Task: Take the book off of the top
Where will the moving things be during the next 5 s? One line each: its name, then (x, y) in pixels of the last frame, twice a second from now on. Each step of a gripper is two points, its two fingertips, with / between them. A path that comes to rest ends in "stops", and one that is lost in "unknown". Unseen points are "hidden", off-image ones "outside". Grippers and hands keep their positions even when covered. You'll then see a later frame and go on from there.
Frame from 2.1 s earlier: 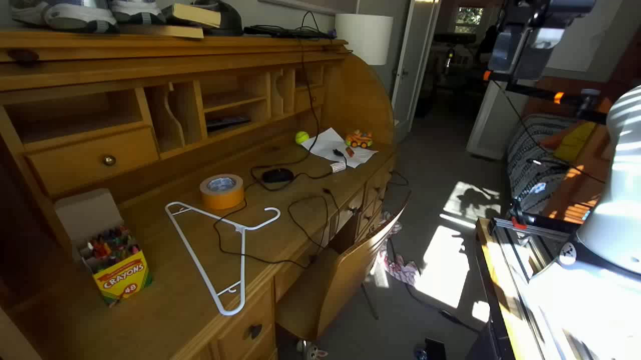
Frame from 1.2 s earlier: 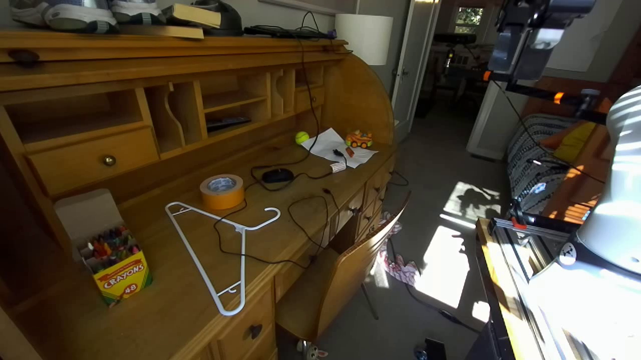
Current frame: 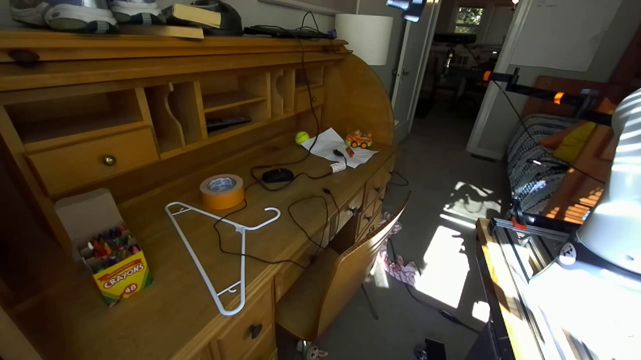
gripper: (411, 20)/(399, 9) outside outside outside outside outside outside outside (200, 3)/outside (195, 16)/outside (191, 20)/outside

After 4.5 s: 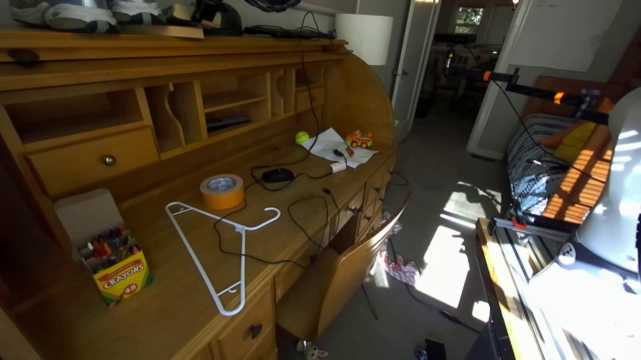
purple paperback book: (190, 14) (190, 14) (190, 14) (190, 14) (188, 13) (186, 3) (211, 4) (234, 2) (244, 11) (235, 32) (226, 54)
gripper: (195, 17)/outside (190, 20)/outside (189, 21)/outside (187, 19)/outside (183, 15)/(180, 3) outside outside outside outside (237, 36)/(229, 21) (238, 39)/(230, 25)

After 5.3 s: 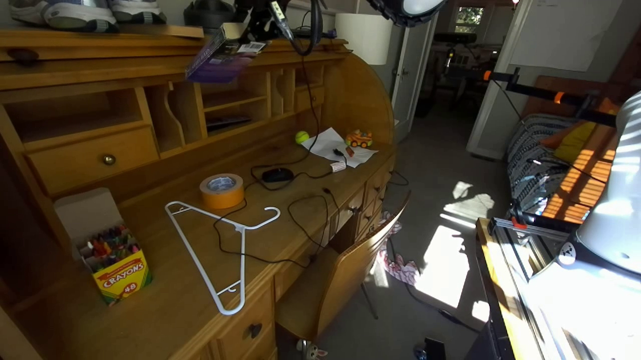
purple paperback book: (226, 55) (229, 68) (230, 76) (234, 83) (239, 97) (243, 108) (238, 109) (240, 120) (241, 128) (243, 136) (240, 138)
gripper: (243, 39)/(235, 25) (251, 56)/(243, 42) (255, 65)/(247, 52) (258, 72)/(249, 58) (261, 87)/(252, 74) (265, 102)/(255, 92) (256, 99)/(247, 89) (260, 113)/(251, 104) (260, 120)/(250, 111) (262, 129)/(253, 121) (260, 130)/(251, 123)

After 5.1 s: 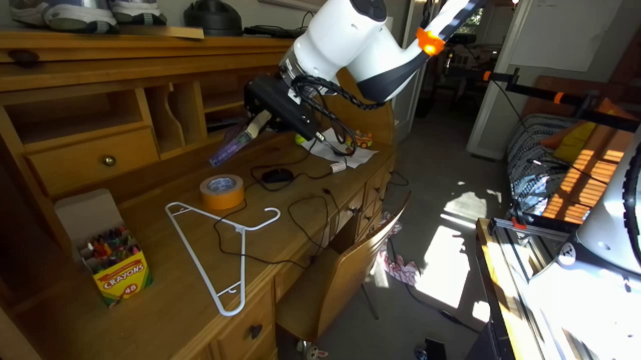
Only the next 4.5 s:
purple paperback book: (239, 138) (232, 142) (229, 148) (227, 154) (225, 157) (219, 162) (217, 170) (217, 180) stops
gripper: (258, 130)/(249, 122) (251, 132)/(241, 125) (247, 140)/(237, 134) (249, 148)/(240, 142) (248, 149)/(238, 143) (243, 155)/(234, 150) (240, 166)/(231, 161) (253, 180)/(235, 170) (273, 181)/(245, 168) (303, 157)/(272, 150)

